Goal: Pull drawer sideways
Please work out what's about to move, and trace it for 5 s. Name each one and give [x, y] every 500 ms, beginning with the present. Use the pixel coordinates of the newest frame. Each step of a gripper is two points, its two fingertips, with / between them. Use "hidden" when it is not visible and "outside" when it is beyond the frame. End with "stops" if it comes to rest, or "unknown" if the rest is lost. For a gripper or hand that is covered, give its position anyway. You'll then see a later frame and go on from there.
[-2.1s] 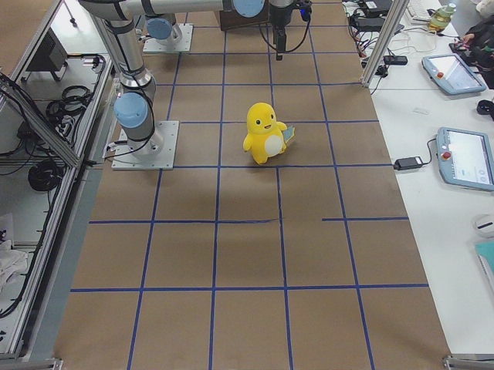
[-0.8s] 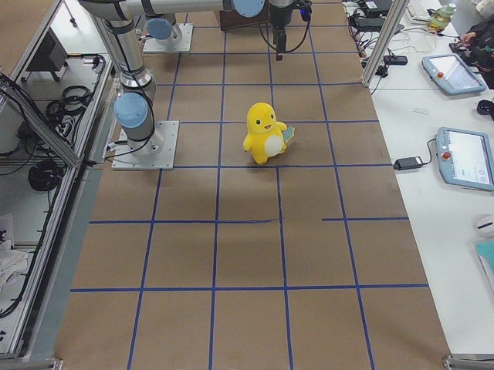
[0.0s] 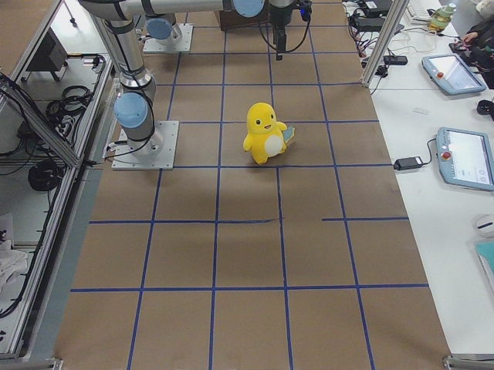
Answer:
robot's left gripper: outside outside outside/[267, 3] outside/[266, 5] outside/[263, 7] outside/[263, 4] outside/[262, 4] stops

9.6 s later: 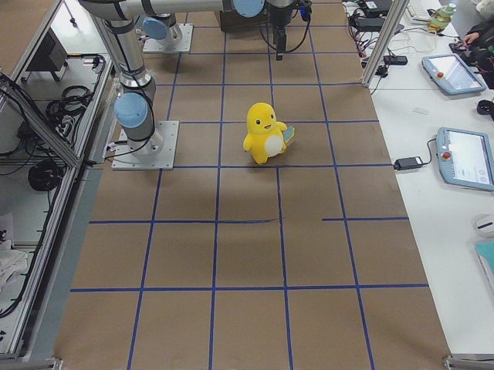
robot's left gripper: outside/[260, 1] [260, 0]/[260, 3] [260, 2]/[260, 5] [261, 4]/[261, 8] [261, 6]/[262, 9] [261, 7]/[262, 10] [262, 6]/[262, 9] outside/[264, 12] outside/[268, 5] outside outside

